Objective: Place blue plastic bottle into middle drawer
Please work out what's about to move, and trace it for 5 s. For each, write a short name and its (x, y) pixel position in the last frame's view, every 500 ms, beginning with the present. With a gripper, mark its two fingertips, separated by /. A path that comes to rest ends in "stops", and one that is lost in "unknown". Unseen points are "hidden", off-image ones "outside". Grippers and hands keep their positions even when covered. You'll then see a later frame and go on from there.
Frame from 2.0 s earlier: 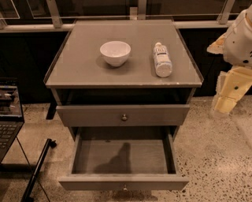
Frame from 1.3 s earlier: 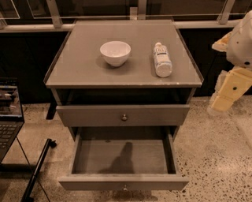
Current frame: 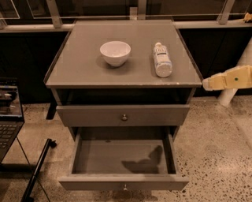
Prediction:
robot gripper with yellow fingers: (204, 84)/(207, 80) (202, 83)/(205, 81) (185, 76)/(189, 74) (167, 70)/(171, 69) (159, 68)/(164, 67) (157, 64)/(161, 63) (150, 54)/(155, 53) (146, 53)/(151, 53) (143, 56)/(148, 54) (145, 57)/(152, 56) (152, 56)/(159, 55)

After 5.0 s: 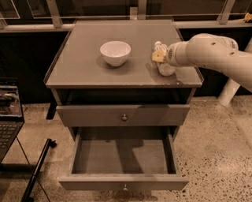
clear plastic bottle with blue label: (164, 60) (164, 60) (164, 60) (166, 57) (167, 60) (175, 71) (190, 82) (190, 85) (181, 101) (175, 123) (176, 148)
robot gripper with yellow fingers: (152, 56)/(159, 55) (154, 56)/(160, 55) (154, 56)/(160, 55) (156, 54)/(164, 53) (159, 57)/(167, 56) (168, 70)/(176, 68) (183, 83)/(191, 80) (184, 86)/(192, 83) (178, 104)/(185, 101) (173, 125)/(181, 123) (173, 146)/(180, 145)

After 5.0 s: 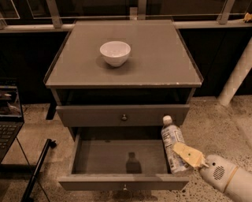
clear plastic bottle with blue label: (176, 148) (174, 151) (171, 152) (168, 153) (162, 151) (157, 147) (153, 144) (150, 141) (148, 142) (148, 145) (148, 147)
robot gripper with yellow fingers: (173, 146)/(180, 145) (172, 149)/(179, 148) (170, 149)/(176, 149) (166, 149)/(172, 149) (160, 145)/(166, 146) (155, 141)/(161, 143) (151, 138)/(157, 140) (147, 138)/(153, 139) (144, 138)/(151, 139) (144, 141)/(151, 142) (144, 143)/(151, 144)

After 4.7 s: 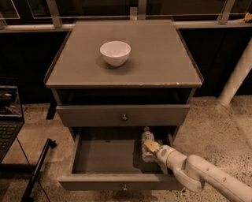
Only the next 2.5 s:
clear plastic bottle with blue label: (148, 146) (148, 147) (149, 149) (148, 151) (146, 151) (144, 151)
robot gripper with yellow fingers: (144, 142)/(151, 143) (144, 144)/(151, 145) (144, 146)/(151, 146) (144, 147)/(151, 148) stops

